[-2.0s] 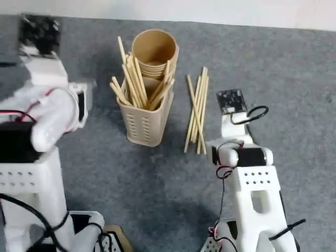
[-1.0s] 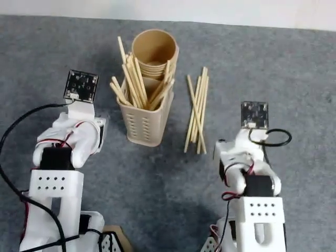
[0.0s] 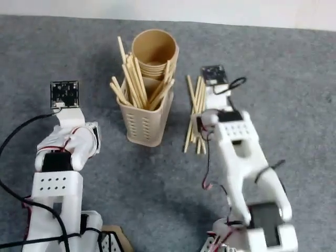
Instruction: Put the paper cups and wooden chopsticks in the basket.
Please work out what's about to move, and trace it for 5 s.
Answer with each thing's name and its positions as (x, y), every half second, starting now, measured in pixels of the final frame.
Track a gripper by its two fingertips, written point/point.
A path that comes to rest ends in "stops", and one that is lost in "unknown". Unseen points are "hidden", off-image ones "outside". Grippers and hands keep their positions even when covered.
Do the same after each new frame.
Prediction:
wooden chopstick: (200, 106) (200, 106) (205, 106) (211, 107) (218, 114) (224, 118) (228, 113) (228, 100) (227, 47) (214, 115) (214, 122)
wooden chopstick: (203, 115) (203, 115) (207, 117) (213, 119) (221, 127) (228, 131) (230, 127) (228, 115) (225, 78) (214, 132) (215, 138)
wooden chopstick: (196, 114) (197, 114) (205, 115) (214, 117) (217, 122) (219, 125) (222, 124) (225, 121) (223, 89) (209, 134) (215, 135)
right gripper: (198, 122)/(216, 119) (195, 119)/(212, 116) (201, 119)/(216, 117) (209, 121)/(222, 119) (215, 126)/(226, 125) (220, 130)/(229, 129) (223, 128)/(230, 128) (224, 123)/(230, 123) (222, 92)/(227, 92) (210, 141)/(216, 140) (211, 140)/(219, 139)

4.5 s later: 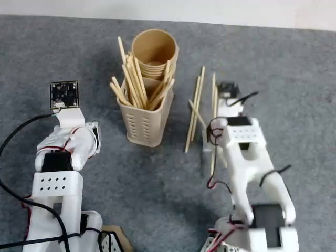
wooden chopstick: (214, 115) (214, 122) (214, 128) (221, 106) (228, 59) (220, 92) (213, 120) (218, 126) (225, 114) (214, 71) (190, 49)
wooden chopstick: (214, 132) (215, 138) (217, 144) (221, 124) (225, 85) (220, 115) (219, 138) (223, 141) (226, 130) (217, 87) (201, 72)
wooden chopstick: (209, 134) (215, 135) (220, 137) (221, 120) (227, 88) (222, 117) (221, 134) (223, 135) (226, 122) (215, 81) (193, 66)
right gripper: (210, 141)/(216, 140) (211, 140)/(219, 139) (213, 139)/(222, 138) (218, 123)/(225, 123) (223, 89)/(228, 89) (218, 117)/(224, 116) (214, 136)/(224, 134) (218, 137)/(227, 136) (223, 125)/(229, 125) (212, 86)/(219, 87) (191, 63)/(200, 61)

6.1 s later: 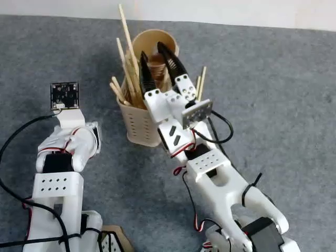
wooden chopstick: (164, 104) (167, 115) (167, 117) (167, 117) (167, 117) (168, 117) (173, 116) (181, 116) (189, 116) (187, 113) (183, 109)
right gripper: (143, 51)/(159, 42) (162, 33)/(172, 28) (206, 101)/(217, 99) (169, 138)/(181, 132) (167, 135)/(176, 132) (177, 130)/(183, 129) (185, 126)/(192, 125) (190, 120)/(199, 119) (195, 115)/(205, 113) (197, 114)/(206, 112) (198, 114)/(205, 113)

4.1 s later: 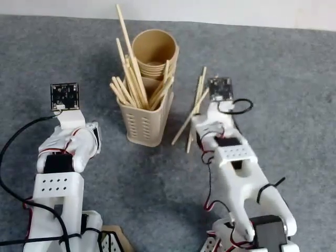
wooden chopstick: (194, 114) (197, 114) (200, 114) (201, 101) (185, 69) (159, 55) (151, 68) (142, 81) stops
wooden chopstick: (198, 104) (199, 104) (200, 105) (201, 89) (186, 53) (159, 41) (149, 64) (140, 94) stops
wooden chopstick: (191, 115) (186, 112) (182, 108) (179, 106) (179, 106) (179, 106) (179, 106) (179, 106) (179, 106) (179, 106) (181, 109)
right gripper: (196, 114)/(207, 112) (197, 114)/(206, 112) (198, 114)/(205, 113) (198, 104)/(204, 103) (181, 66)/(188, 65) (153, 48)/(161, 46) (162, 64)/(171, 64) (195, 51)/(207, 51) (188, 73)/(200, 74) (181, 94)/(194, 97) (180, 107)/(193, 110)

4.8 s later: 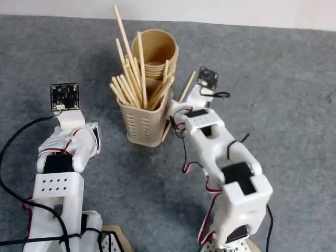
wooden chopstick: (179, 106) (183, 113) (188, 120) (190, 124) (190, 124) (190, 124) (192, 121) (197, 98) (203, 71) (209, 44) (202, 48)
right gripper: (177, 107)/(190, 110) (185, 108)/(198, 111) (193, 110)/(206, 111) (191, 115)/(206, 116) (172, 124)/(192, 126) (183, 130)/(192, 130) (186, 127)/(193, 127) (186, 113)/(192, 113) (186, 97)/(191, 97) (185, 80)/(190, 80) (175, 79)/(184, 78)

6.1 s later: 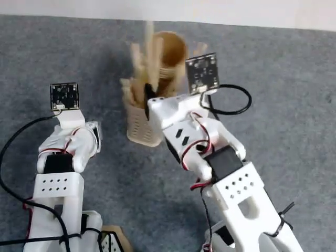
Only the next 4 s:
wooden chopstick: (154, 84) (145, 96) (150, 96) (154, 96) (158, 96) stops
wooden chopstick: (147, 94) (140, 94) (143, 94) (146, 94) stops
wooden chopstick: (150, 68) (135, 91) (140, 91) (144, 91) (147, 91) stops
wooden chopstick: (181, 72) (163, 87) (164, 90) (166, 94) (167, 97) stops
wooden chopstick: (143, 98) (134, 98) (138, 98) (142, 98) (145, 98) stops
beige plastic basket: (153, 100) (146, 99) (149, 99) (152, 98) stops
stack of brown paper cups: (164, 57) (152, 55) (154, 54) (157, 53) stops
left gripper: (81, 139)/(76, 139) (78, 122)/(73, 122) (86, 121)/(80, 121) (93, 120)/(88, 120) (99, 121)/(93, 120) (99, 129)/(94, 128) (99, 137)/(94, 136) (99, 144)/(94, 143) (100, 148)/(95, 146)
right gripper: (147, 83)/(171, 80) (169, 83)/(175, 68) (169, 98)/(179, 88) (168, 114)/(183, 108) (170, 127)/(189, 125) (178, 133)/(204, 132) (187, 138)/(219, 140) (195, 145)/(228, 148) (198, 158)/(210, 160)

